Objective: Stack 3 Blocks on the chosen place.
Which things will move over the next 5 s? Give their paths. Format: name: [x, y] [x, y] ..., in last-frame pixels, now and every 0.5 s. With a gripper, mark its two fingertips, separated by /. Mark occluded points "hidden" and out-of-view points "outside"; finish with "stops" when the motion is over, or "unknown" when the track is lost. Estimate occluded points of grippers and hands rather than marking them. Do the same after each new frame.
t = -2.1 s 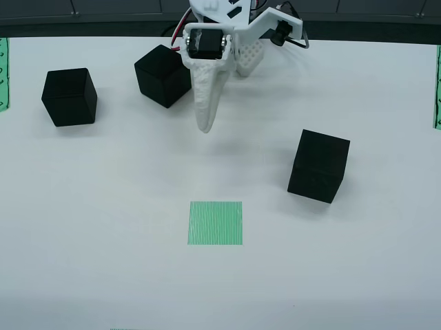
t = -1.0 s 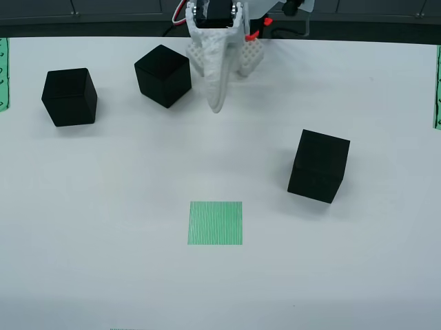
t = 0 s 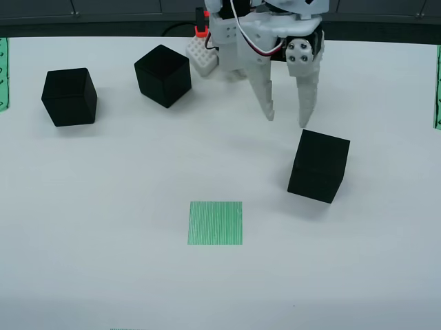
black cube: [319, 166] [319, 166] [319, 166] [324, 167] [312, 161] [241, 174] [217, 189] [207, 204] [208, 207] [210, 213] [210, 209]
gripper: [275, 123]/[296, 126] [285, 133]/[336, 140] [295, 155]/[344, 163] [302, 162]/[341, 168] [304, 145]/[340, 159] [232, 148]/[244, 176] [209, 169]/[210, 202] [209, 180]/[208, 214] [209, 181]/[208, 218] [208, 183]/[208, 228] [209, 169]/[210, 212]

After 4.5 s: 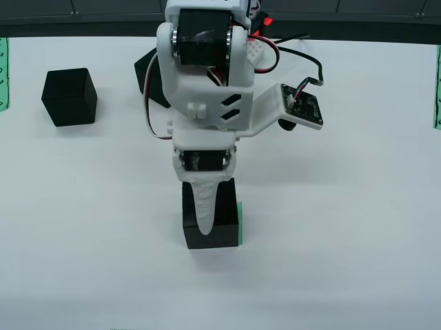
black cube: [210, 213] [210, 209] [210, 205] stops
black cube: [70, 97] [70, 97] [70, 97] [70, 97] [70, 97] [70, 97] [70, 97] [70, 97] [70, 97] [71, 96] [88, 109]
gripper: [208, 183]/[208, 228] [209, 169]/[210, 212] [194, 136]/[207, 173] [153, 116]/[185, 141] [146, 110]/[168, 139] [165, 110]/[169, 144] [120, 88]/[136, 116] [71, 60]/[68, 87] [68, 71]/[63, 101] [77, 87]/[76, 111] [93, 95]/[97, 120]

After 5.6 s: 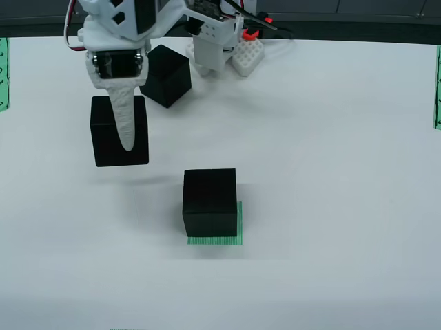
black cube: [120, 131] [171, 147] [212, 161] [209, 167] [207, 167] [204, 172] [201, 177] stops
gripper: [127, 116]/[129, 143] [204, 126]/[204, 154] [224, 148]/[221, 180] [220, 153]/[216, 186] [219, 146]/[214, 180] [215, 160]/[207, 203] [210, 166]/[201, 216] [220, 162]/[216, 211] [218, 119]/[222, 156] [182, 113]/[183, 123] [157, 104]/[157, 104]

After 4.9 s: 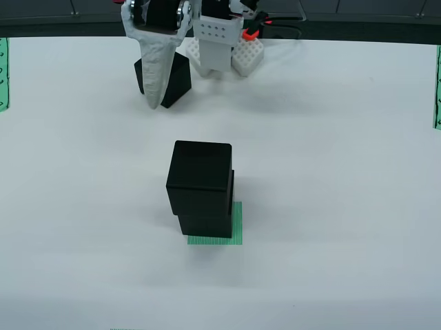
gripper: [155, 106]/[155, 106] [131, 102]/[131, 102] [117, 93]/[117, 93] [132, 86]/[132, 86] [134, 75]/[134, 75] [135, 71]/[106, 54] [157, 82]/[116, 63] [173, 84]/[127, 65] [183, 89]/[138, 72] [184, 92]/[152, 80] [179, 93]/[153, 83]

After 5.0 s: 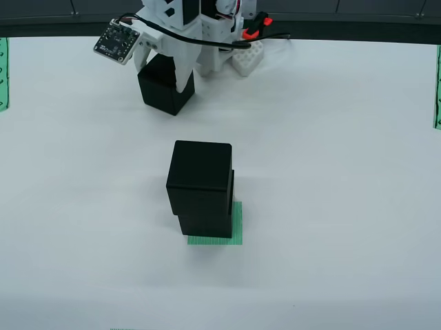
black cube: [166, 83] [147, 78] [142, 68] [138, 59] [144, 101] [152, 60] [156, 28] [168, 60] [171, 99] [141, 114] [66, 125]
gripper: [179, 93]/[153, 83] [162, 86]/[133, 75] [159, 50]/[117, 40] [172, 55]/[118, 45] [182, 93]/[124, 83] [192, 46]/[128, 30] [200, 22]/[138, 7] [206, 67]/[148, 54] [203, 101]/[148, 89] [204, 112]/[148, 101] [213, 110]/[136, 96]

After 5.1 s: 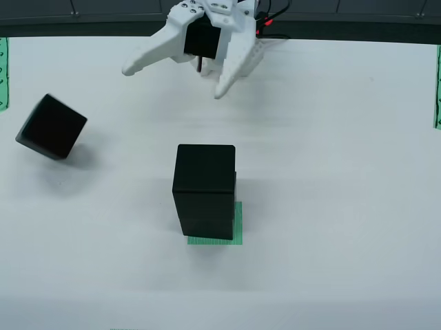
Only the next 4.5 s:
black cube: [52, 127] [2, 136] hidden hidden hidden hidden hidden hidden hidden hidden
gripper: [211, 104]/[133, 89] [148, 69]/[74, 39] [88, 55]/[38, 18] [77, 74]/[34, 39] [54, 66]/[22, 31] [49, 72]/[30, 39] [61, 74]/[39, 38] [24, 22]/outside [27, 21]/outside [41, 41]/[12, 4]

